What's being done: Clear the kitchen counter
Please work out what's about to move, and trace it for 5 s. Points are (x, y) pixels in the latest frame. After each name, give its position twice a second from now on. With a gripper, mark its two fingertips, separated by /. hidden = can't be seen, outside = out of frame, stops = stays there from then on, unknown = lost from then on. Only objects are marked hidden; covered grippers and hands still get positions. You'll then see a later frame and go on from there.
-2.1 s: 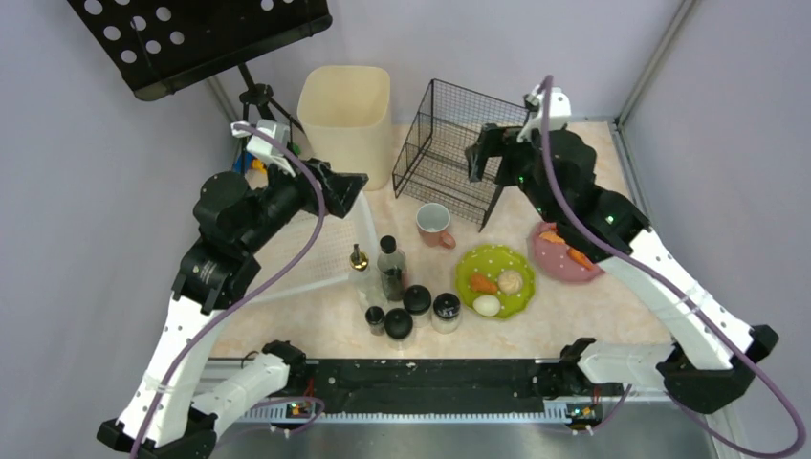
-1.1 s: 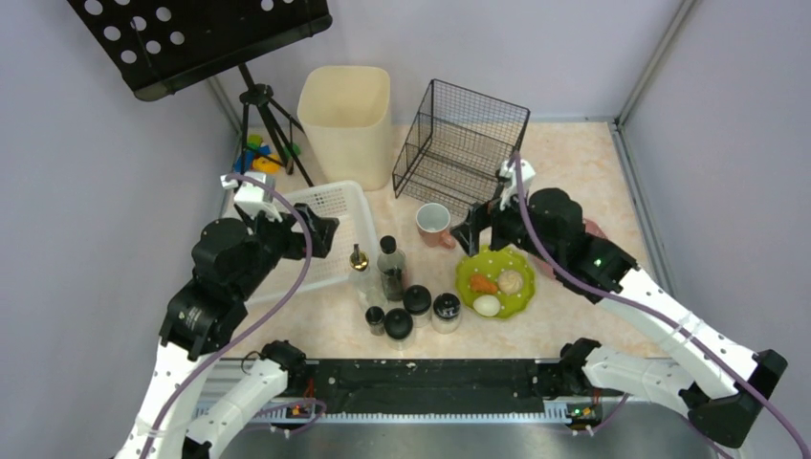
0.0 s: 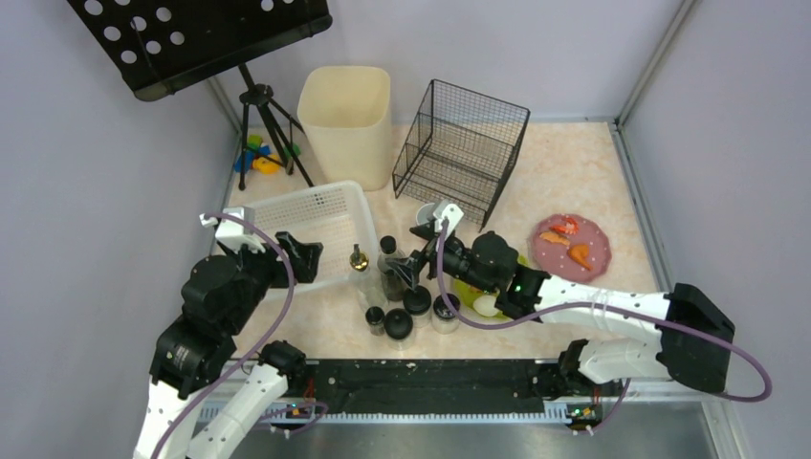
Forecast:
dark sauce bottle with black cap: (392, 270) (392, 270) (392, 270) (394, 267) (396, 261) (406, 230) (426, 163) (438, 122) (450, 82) (448, 79) (448, 85)
robot's left gripper: (282, 245)/(319, 243) (283, 246)/(321, 245) (284, 246)/(322, 245) (287, 246)/(324, 245) (287, 246)/(325, 246) (287, 247)/(325, 246) (289, 247)/(327, 247) (291, 245)/(329, 246) (293, 247)/(331, 248) (297, 250)/(334, 251) (299, 251)/(336, 253)
robot's right gripper: (386, 259)/(409, 230) (374, 260)/(395, 235) (376, 254)/(390, 238) (379, 250)/(387, 240) (382, 243)/(390, 234) (382, 215)/(392, 205) (413, 130)/(427, 124) (445, 83)/(459, 80) (450, 36)/(464, 34) (442, 36)/(455, 34) (446, 45)/(459, 43)

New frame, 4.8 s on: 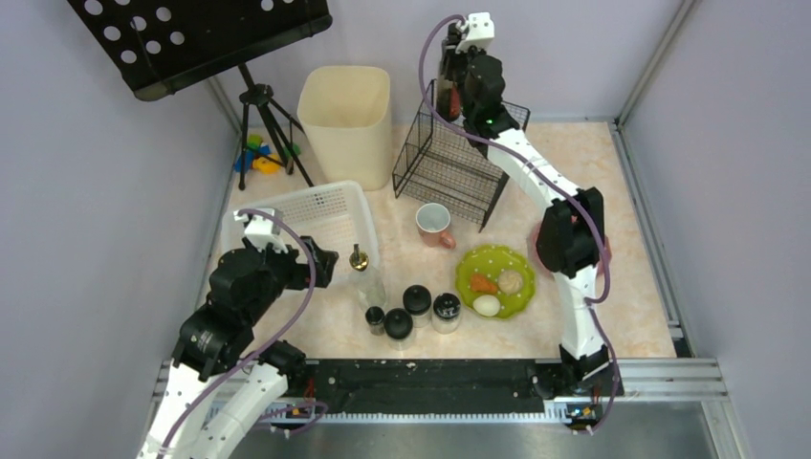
dark sauce bottle with black cap: (449, 81) (448, 94) (447, 105) (446, 113) stops
robot's left gripper: (298, 251)/(335, 253) (301, 250)/(337, 252) (302, 250)/(339, 252) (304, 250)/(340, 252) (306, 251)/(342, 253) (306, 251)/(342, 253) (297, 250)/(334, 251) (278, 247)/(318, 246) (266, 254)/(306, 250) stops
robot's right gripper: (445, 42)/(458, 40) (445, 59)/(457, 58) (443, 72)/(455, 71) (442, 86)/(454, 85) (438, 88)/(457, 87) (440, 78)/(469, 77) (450, 59)/(487, 55) (455, 149)/(487, 128) (415, 262)/(429, 229) (378, 276)/(389, 243) (359, 288)/(369, 256)

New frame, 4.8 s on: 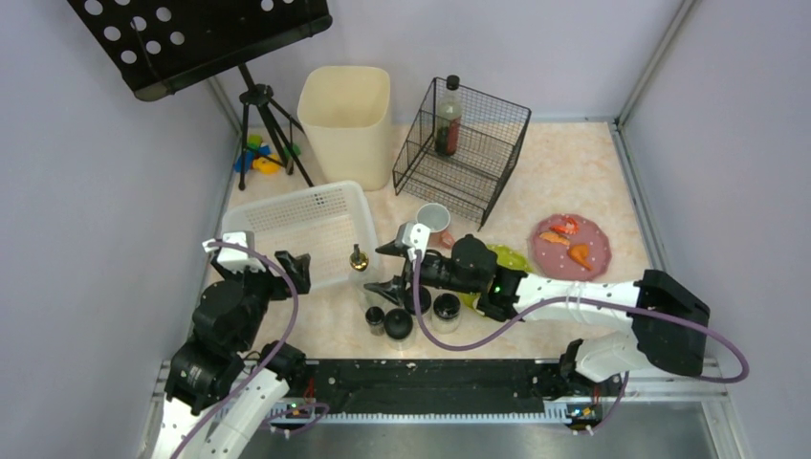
clear bottle with gold spout: (366, 282) (366, 282) (366, 282) (362, 284) (357, 285) (360, 269) (366, 251) (419, 175) (464, 112) (489, 91) (494, 93)
robot's right gripper: (364, 284)/(375, 251) (350, 284)/(359, 254) (343, 277)/(351, 253) (344, 273)/(348, 261) (333, 272)/(337, 260) (322, 271)/(326, 259) (340, 243)/(345, 229) (390, 153)/(402, 142) (464, 54)/(479, 51) (500, 44)/(513, 44) (499, 44)/(511, 45)

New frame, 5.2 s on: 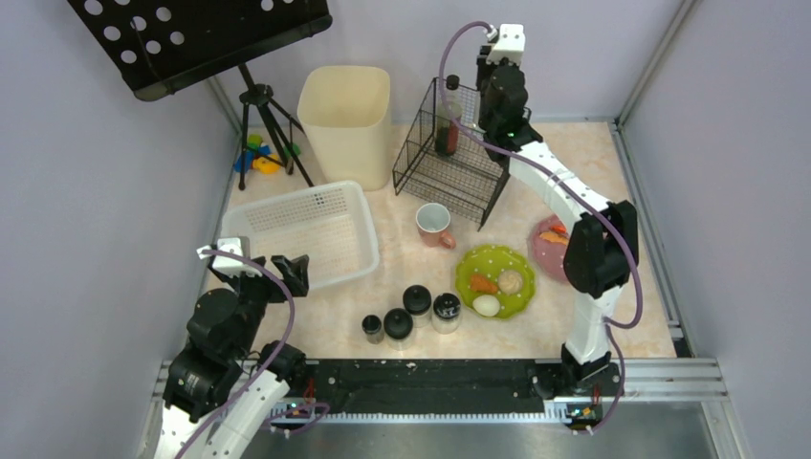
clear bottle with gold spout: (490, 98) (489, 113) (489, 128) (489, 133) (489, 133) hidden (489, 133) stops
robot's right gripper: (491, 55)/(504, 55) (490, 74)/(501, 75) (495, 93)/(506, 95) (491, 93)/(509, 97) (480, 87)/(508, 91) (460, 63)/(498, 64) (451, 119)/(485, 111) (448, 200)/(475, 186) (443, 274)/(467, 251) (443, 312)/(468, 284) (437, 326)/(460, 297)

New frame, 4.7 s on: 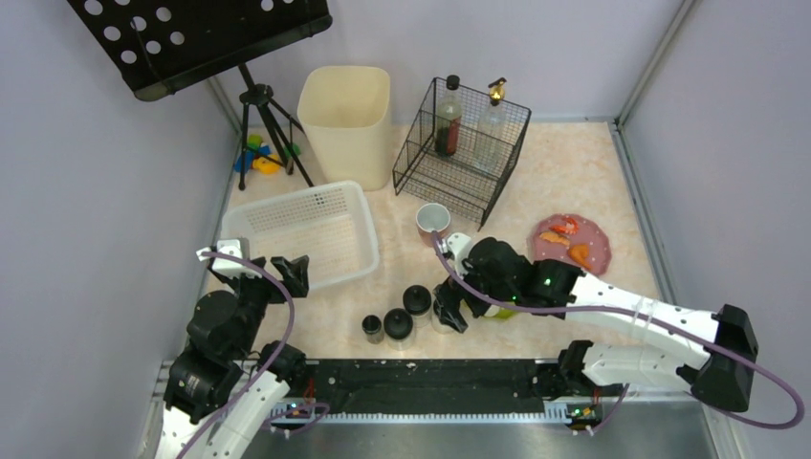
glass jar with shiny black lid: (446, 312) (446, 312) (444, 309) (449, 266) (455, 222) (456, 175) (440, 139) (433, 139) (430, 143) (431, 148) (431, 150)
robot's right gripper: (441, 319)/(464, 290) (436, 327)/(460, 299) (435, 320)/(455, 298) (439, 318)/(455, 300) (444, 270)/(466, 252) (451, 168)/(479, 159) (431, 137)/(457, 133) (426, 128)/(451, 129) (423, 128)/(447, 131) (424, 139)/(446, 143) (424, 139)/(446, 143)

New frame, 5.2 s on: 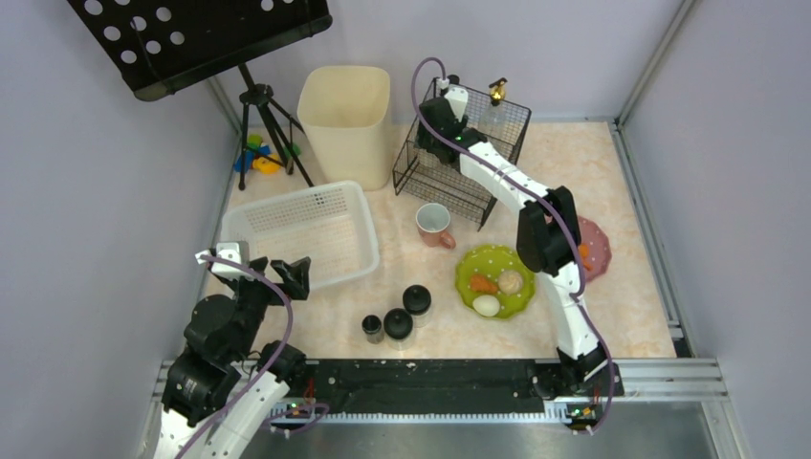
robot's right gripper: (424, 139)/(446, 143) (421, 135)/(447, 140) (422, 136)/(450, 142) (420, 135)/(452, 135) (417, 227)/(444, 208) (416, 276)/(442, 255) (399, 290)/(426, 271) (397, 299)/(425, 280) (401, 303)/(429, 285) (406, 305)/(429, 290) (410, 305)/(432, 291)

